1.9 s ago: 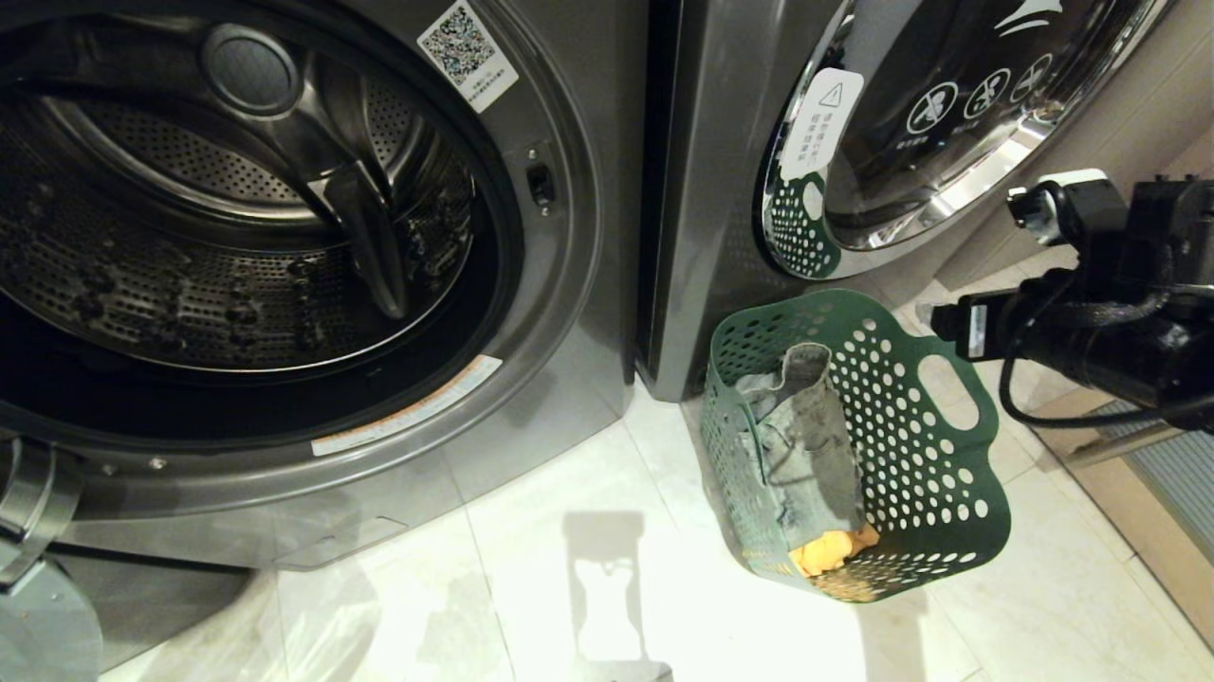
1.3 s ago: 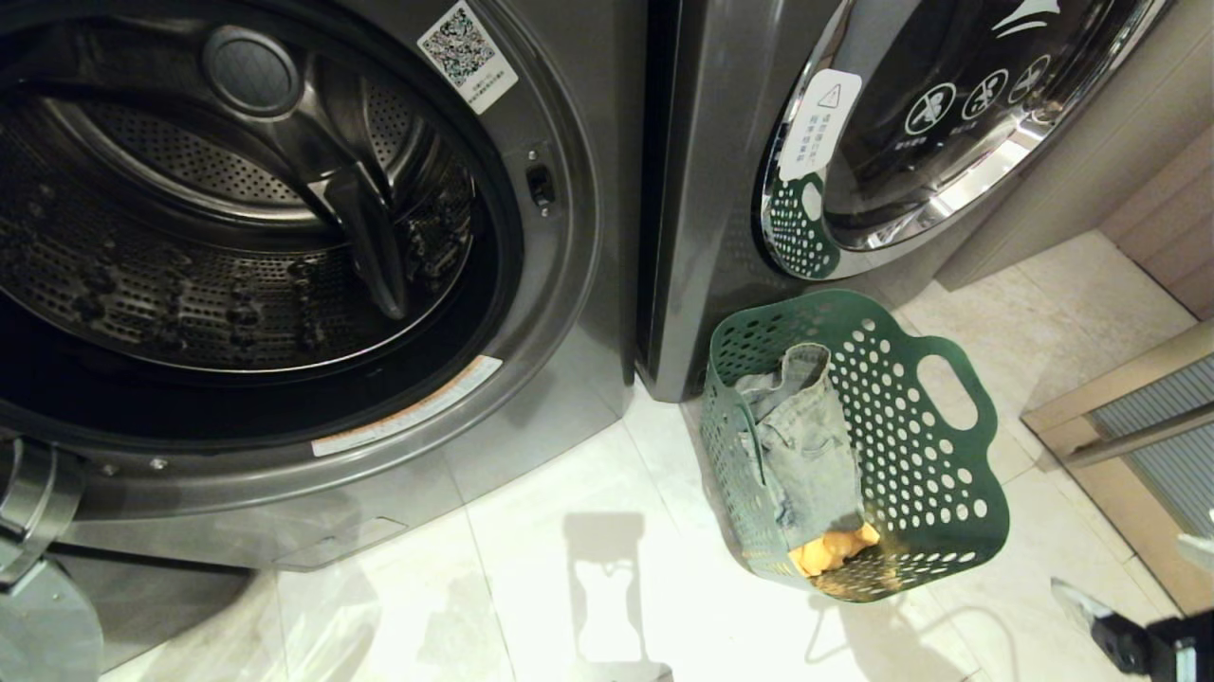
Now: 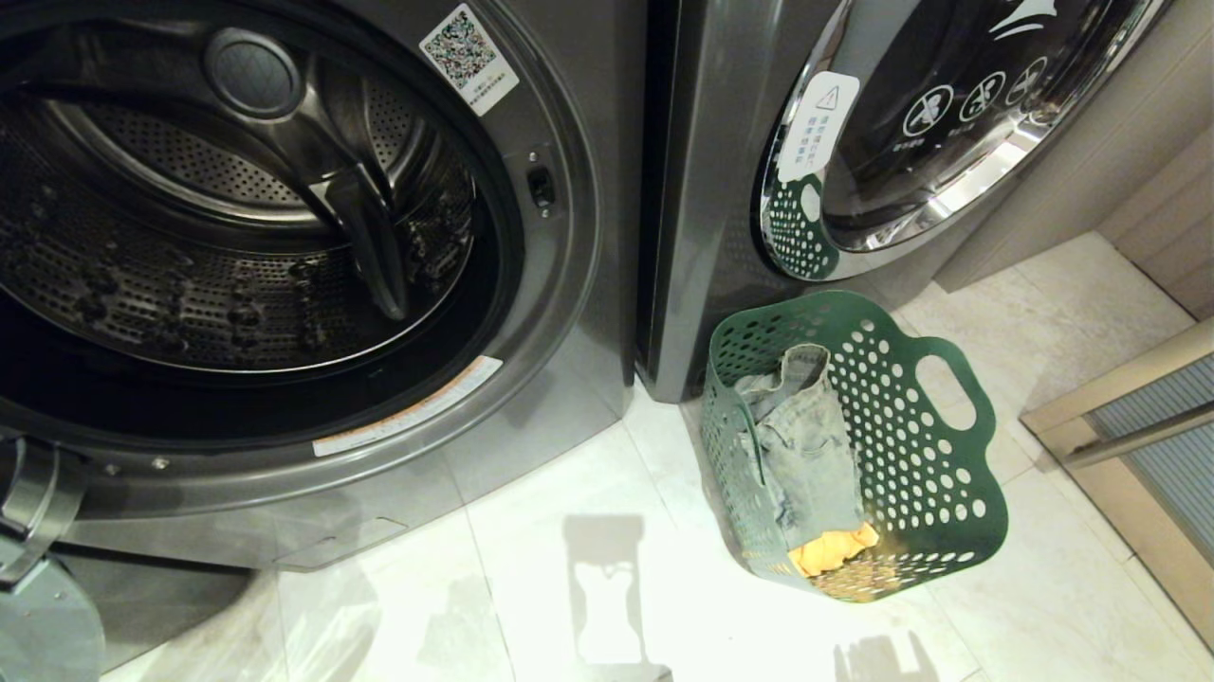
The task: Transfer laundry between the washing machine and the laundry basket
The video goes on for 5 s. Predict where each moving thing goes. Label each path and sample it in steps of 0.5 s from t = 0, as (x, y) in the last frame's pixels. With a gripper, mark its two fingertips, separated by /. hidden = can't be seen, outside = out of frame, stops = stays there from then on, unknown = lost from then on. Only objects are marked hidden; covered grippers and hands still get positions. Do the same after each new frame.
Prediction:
round washing machine door: (34, 625) (41, 614) (47, 602) (56, 592) (51, 589) (57, 570) (109, 516) (199, 451) (254, 417) (272, 378) (294, 352)

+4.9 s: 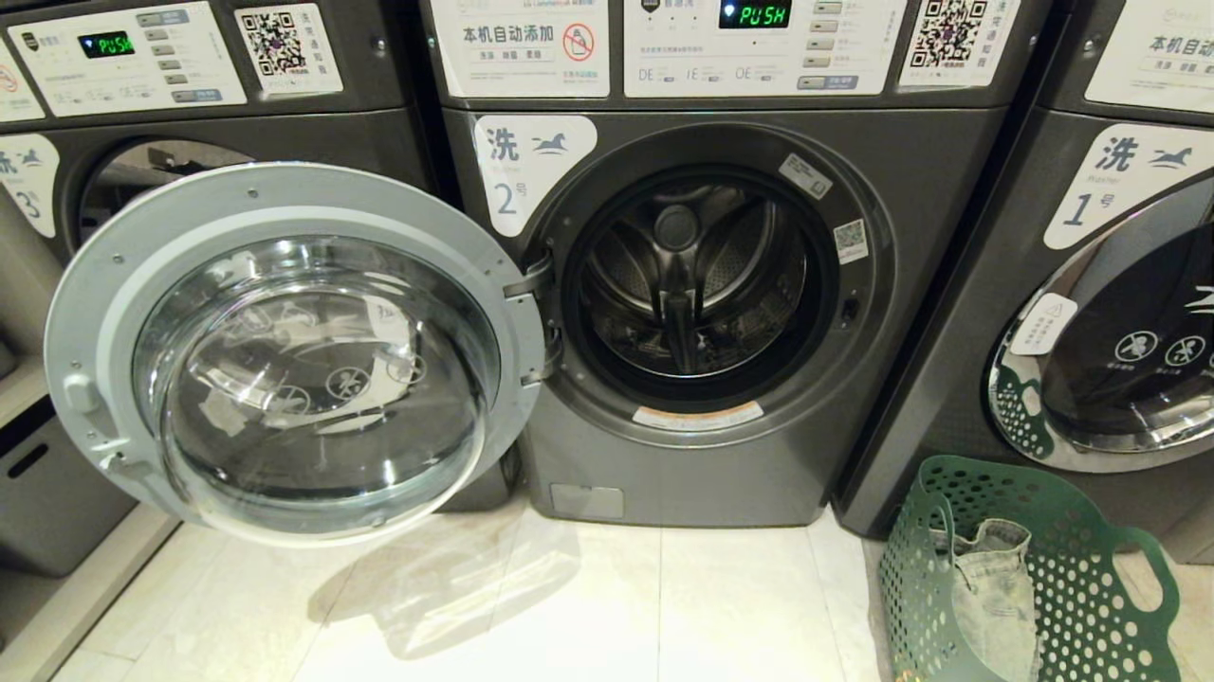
round washing machine door: (294, 352) (293, 352) (293, 351) (292, 350) (291, 349) (289, 352) (277, 375) (453, 441) (698, 379) (717, 298) (711, 286)
robot's left gripper: outside outside outside (72, 76)/(76, 76) (155, 152)/(158, 151) (174, 196)/(177, 195) (181, 214)/(184, 213) (329, 212)/(331, 211) (527, 31)/(531, 30) (282, 39)/(288, 39) outside
robot's right gripper: outside outside outside outside outside outside outside outside outside (1176, 494)/outside (919, 285)/(1008, 292)

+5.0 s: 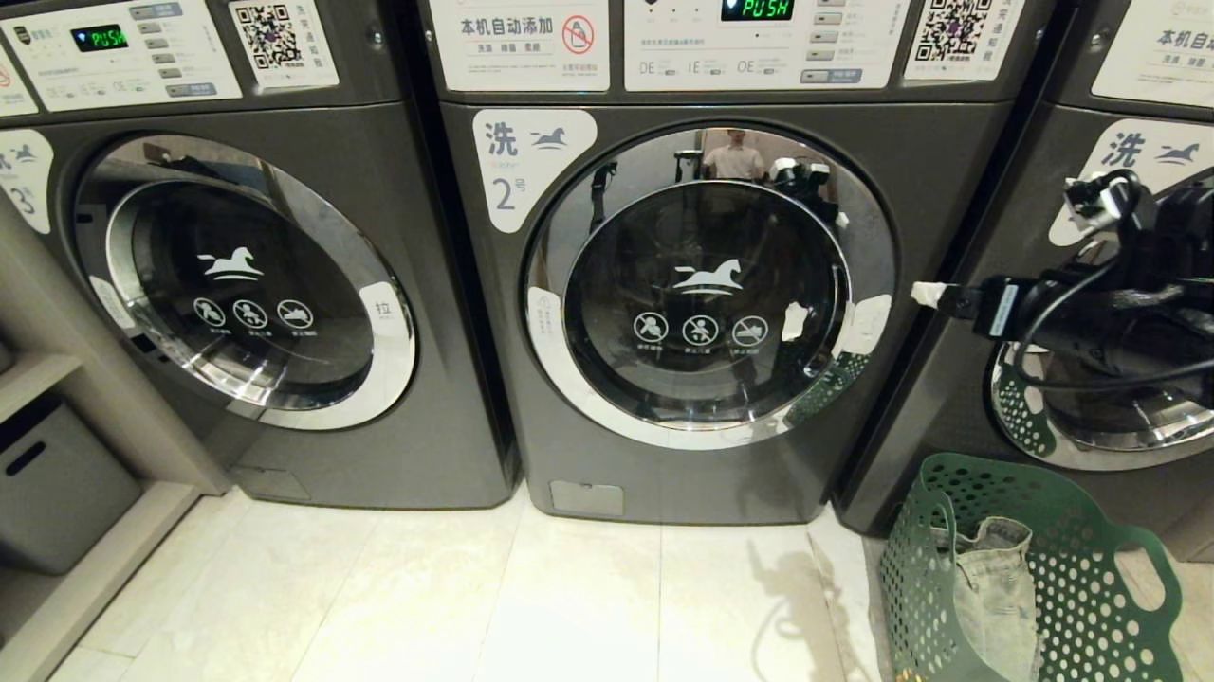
robot's right gripper: (919, 285)/(1008, 292) (882, 302)/(965, 306) (883, 305)/(966, 310) (904, 301)/(946, 304) (913, 297)/(915, 298) (900, 299)/(903, 300) (888, 285)/(890, 285) stops

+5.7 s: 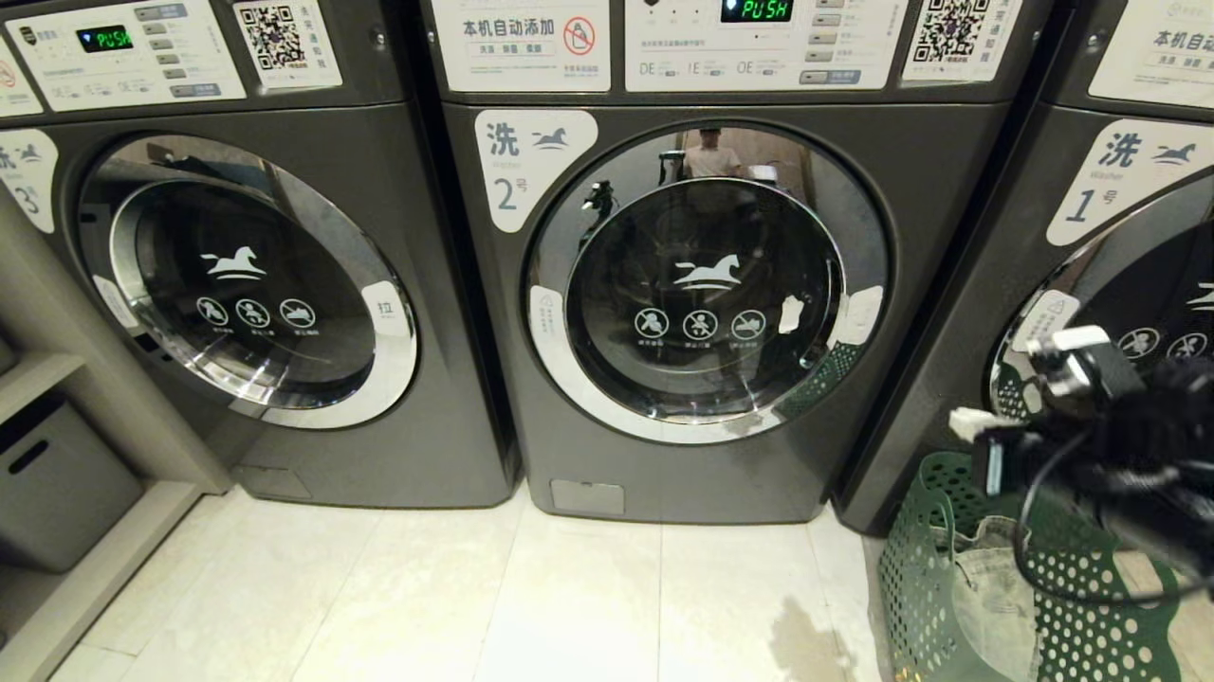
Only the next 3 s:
robot's right gripper: (959, 414)/(963, 414) (1104, 665)/(1109, 663) outside outside outside outside outside

